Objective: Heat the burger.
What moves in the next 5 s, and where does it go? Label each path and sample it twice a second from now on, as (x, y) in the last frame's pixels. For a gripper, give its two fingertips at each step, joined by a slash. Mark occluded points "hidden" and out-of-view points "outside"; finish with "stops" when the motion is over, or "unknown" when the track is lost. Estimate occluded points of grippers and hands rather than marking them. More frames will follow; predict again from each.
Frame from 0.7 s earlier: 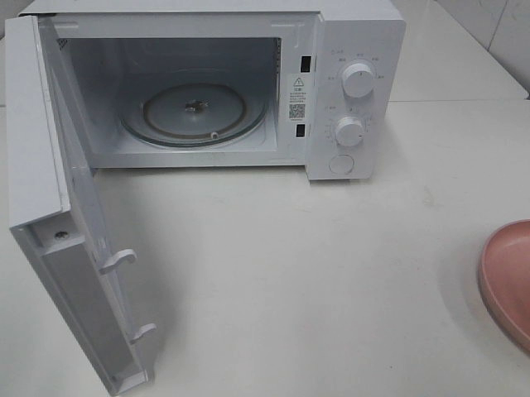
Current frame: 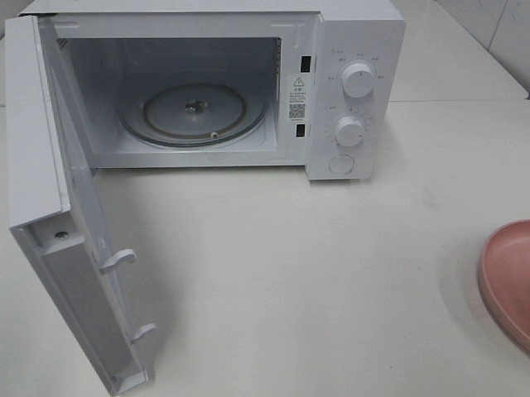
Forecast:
white microwave door: (70, 179) (70, 179) (70, 179) (70, 179) (70, 179) (70, 179) (74, 178) (140, 156) (170, 125) (173, 110) (175, 103)
black robot gripper: outside outside outside outside outside (2, 198)/(6, 141) (16, 194)/(13, 151) (110, 179)/(117, 141) (209, 130)/(195, 98) (282, 107)/(257, 81) (327, 100)/(295, 75)

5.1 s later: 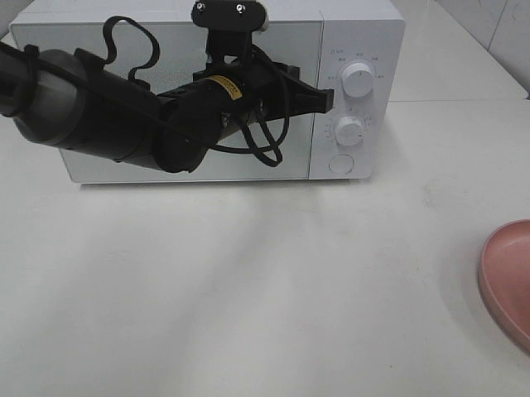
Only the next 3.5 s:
black robot gripper: (332, 100)/(299, 76) (341, 123)/(303, 101) (299, 232)/(214, 200) (165, 186)/(73, 180) (46, 116)/(0, 112) outside outside outside

